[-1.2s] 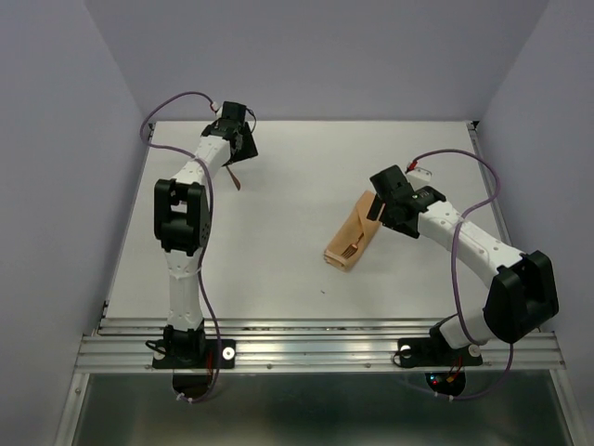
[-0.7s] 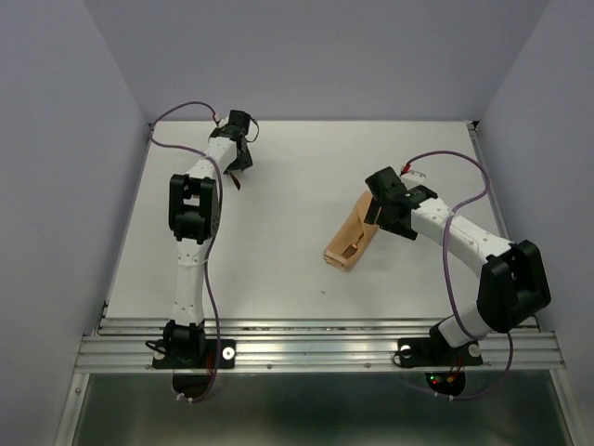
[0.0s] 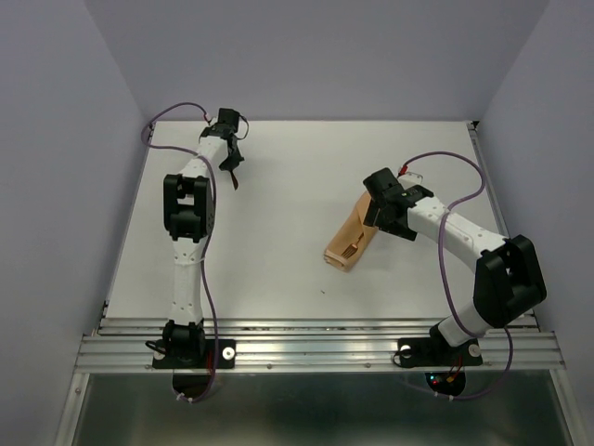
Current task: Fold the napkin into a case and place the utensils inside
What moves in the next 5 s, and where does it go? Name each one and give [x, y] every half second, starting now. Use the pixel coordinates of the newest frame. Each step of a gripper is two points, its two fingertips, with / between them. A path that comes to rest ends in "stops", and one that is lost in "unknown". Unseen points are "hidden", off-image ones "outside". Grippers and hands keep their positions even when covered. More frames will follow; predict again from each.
copper knife: [228, 162] [246, 184] [276, 201] [296, 209] [316, 229] [315, 228] [315, 228] [315, 227] [320, 229] [323, 241] [326, 251]
left gripper: [228, 170]/[233, 169] [243, 191]/[248, 191] [271, 206]/[277, 207] [291, 213]/[297, 214] [307, 227]/[316, 229] [306, 228]/[316, 231] [305, 228]/[317, 234] [309, 229]/[316, 231] [316, 230]/[320, 232] [319, 241]/[324, 243] [321, 251]/[326, 253]
right gripper: [367, 225]/[398, 236] [371, 219]/[402, 231] [385, 195]/[415, 210] [379, 192]/[405, 203] [368, 199]/[388, 205] [366, 200]/[386, 207] stops

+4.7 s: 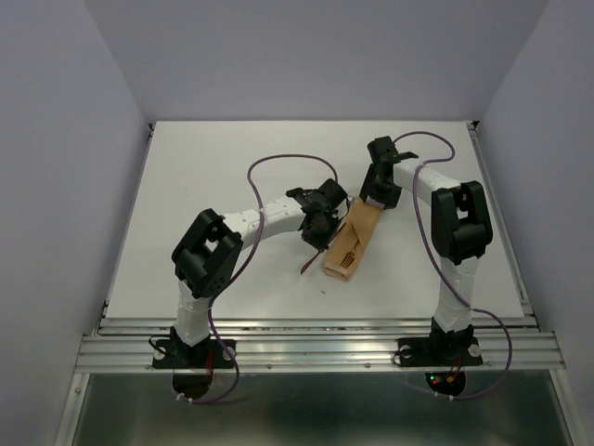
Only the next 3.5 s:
copper knife: [323, 248] [328, 253] [334, 248] [341, 242] [345, 240] stops
left gripper: [319, 248]/[324, 250] [323, 254]/[328, 256] [329, 250]/[334, 252] [336, 243]/[341, 245] [341, 242]/[345, 243] [343, 242]/[348, 244] [339, 240]/[351, 243] [330, 215]/[343, 219]
right gripper: [364, 201]/[384, 208] [364, 201]/[384, 208] [366, 207]/[385, 216] [365, 208]/[383, 216] [365, 209]/[383, 217] [365, 209]/[383, 217] [365, 205]/[389, 214] [390, 182]/[417, 197]

